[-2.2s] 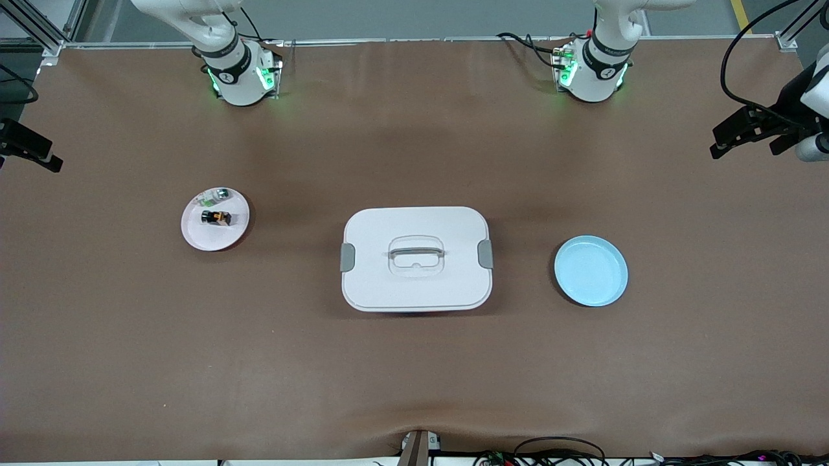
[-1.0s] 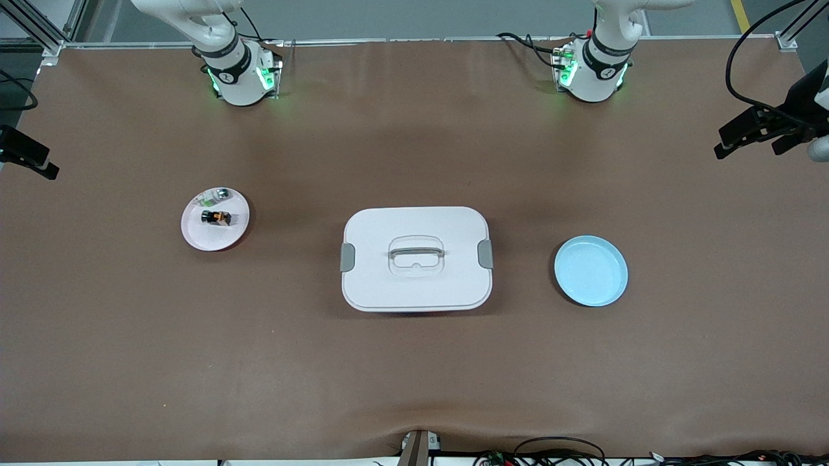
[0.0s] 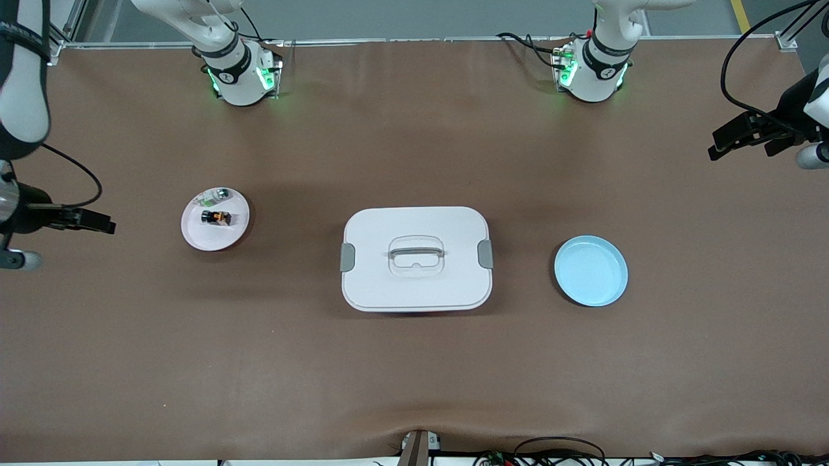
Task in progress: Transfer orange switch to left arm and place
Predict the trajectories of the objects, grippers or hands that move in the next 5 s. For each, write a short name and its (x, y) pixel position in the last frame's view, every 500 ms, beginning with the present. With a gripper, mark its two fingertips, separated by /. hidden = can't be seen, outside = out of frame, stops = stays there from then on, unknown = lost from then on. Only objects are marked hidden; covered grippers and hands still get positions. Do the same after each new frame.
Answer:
robot's right gripper: (66, 225)/(111, 229) (127, 234)/(166, 236) (170, 230)/(205, 230) (181, 226)/(215, 226) (188, 224)/(221, 223) (195, 225)/(227, 225) (197, 224)/(228, 224) (199, 218)/(230, 218) (205, 217)/(236, 218) stops

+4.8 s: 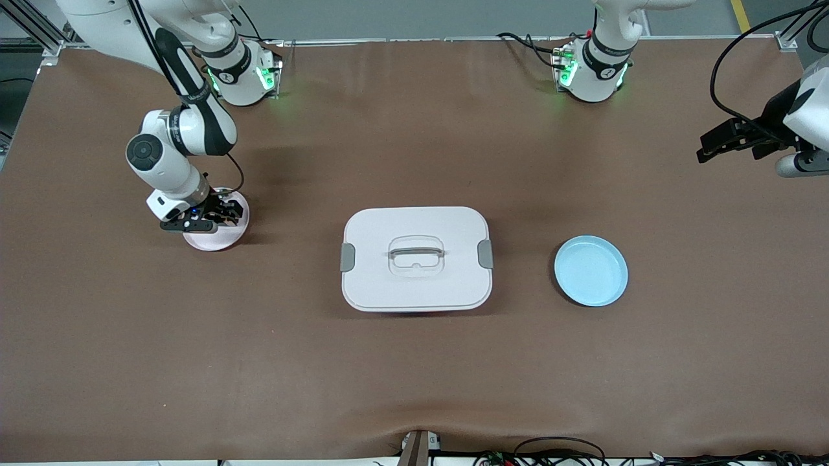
orange and black switch: (228, 214) (211, 203) (230, 195) (256, 186) (324, 180) (391, 173) (429, 166) (448, 162) (458, 162) stops
robot's left gripper: (701, 158)/(752, 155) (685, 156)/(729, 156) (664, 148)/(687, 154) (621, 126)/(632, 142) (550, 122)/(565, 141) (483, 120)/(502, 138) (461, 124)/(480, 139) (465, 141)/(481, 154) (455, 154)/(472, 164) (448, 156)/(466, 166) (446, 161)/(456, 166)
robot's right gripper: (210, 219)/(234, 220) (194, 209)/(220, 210) (182, 186)/(209, 193) (241, 172)/(264, 187) (302, 156)/(323, 177) (380, 149)/(397, 178) (427, 142)/(442, 171) (450, 137)/(464, 165) (455, 143)/(467, 172) stops

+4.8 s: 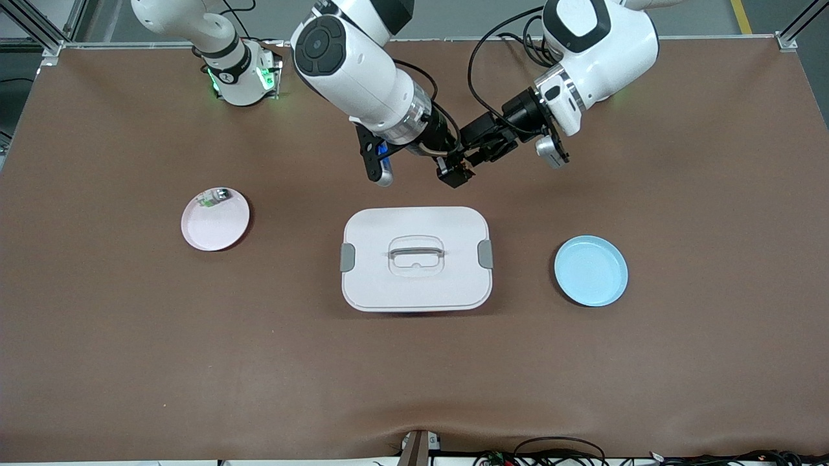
orange and black switch: (459, 168) (460, 169) (461, 170) (469, 173) (487, 178) (505, 184) (539, 188) (590, 193) (622, 202) (622, 212) (621, 229)
robot's left gripper: (446, 157)/(463, 166) (445, 161)/(453, 166) (446, 163)/(454, 167) (450, 166)/(459, 170) (459, 166)/(469, 169) (486, 178)/(499, 180) (524, 182)/(538, 185) (584, 187)/(601, 187) (615, 206)/(629, 196) (622, 224)/(626, 208) (624, 239)/(624, 222)
robot's right gripper: (457, 148)/(468, 177) (458, 147)/(469, 177) (453, 144)/(467, 183) (427, 154)/(444, 193) (350, 175)/(379, 208) (250, 189)/(296, 202) (151, 206)/(203, 205) (44, 207)/(97, 207) (24, 193)/(77, 196) (20, 188)/(74, 194) (17, 186)/(71, 192)

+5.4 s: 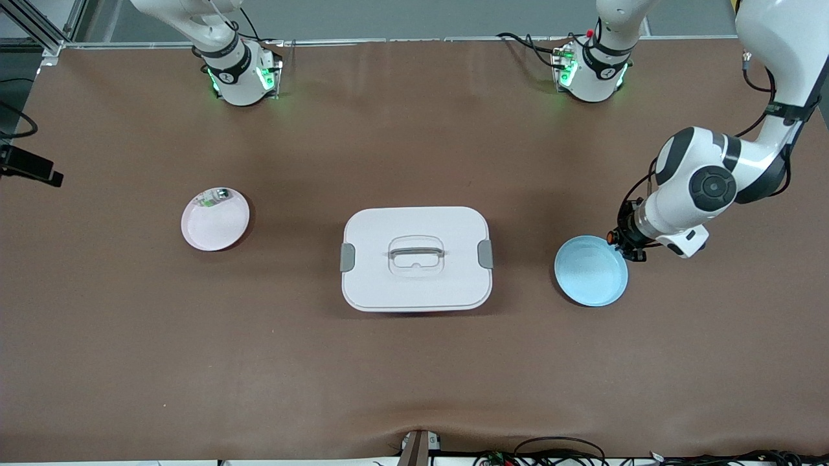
orange and black switch: (617, 241) (606, 251) (593, 259) stops
robot's left gripper: (619, 249)/(617, 233) (608, 260)/(605, 244) (593, 266)/(591, 251) (592, 268)/(590, 253) (591, 270)/(589, 253) (596, 282)/(591, 249) (598, 283)/(592, 250) (599, 278)/(600, 245) (599, 266)/(613, 237) (590, 244)/(623, 239) (621, 231)/(659, 231)
robot's right gripper: (2, 175)/(58, 180) outside/(43, 155) outside/(51, 148) (8, 135)/(64, 139) (6, 137)/(63, 141) (11, 136)/(68, 139) (19, 137)/(76, 140) stops

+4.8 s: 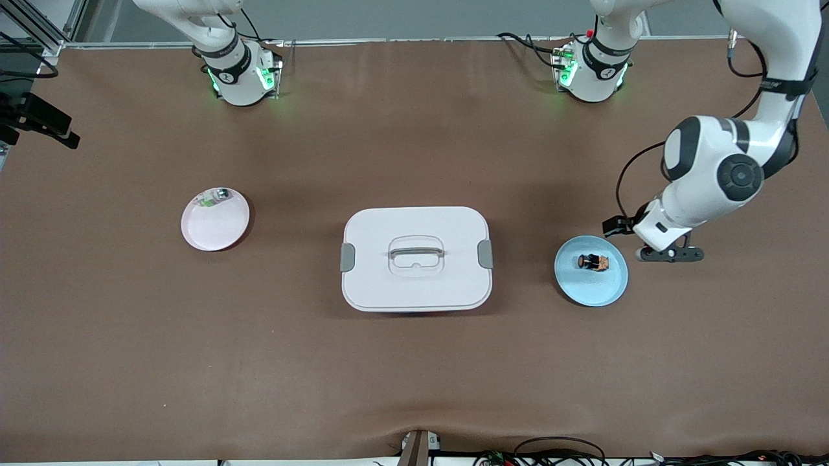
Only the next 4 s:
robot's left gripper: (608, 234)/(645, 235) (650, 215)/(694, 214) (683, 200)/(733, 198) (694, 196)/(746, 194) (700, 197)/(754, 194) (708, 198)/(762, 194) (703, 195)/(756, 189) (718, 171)/(770, 164) (707, 165)/(759, 158)

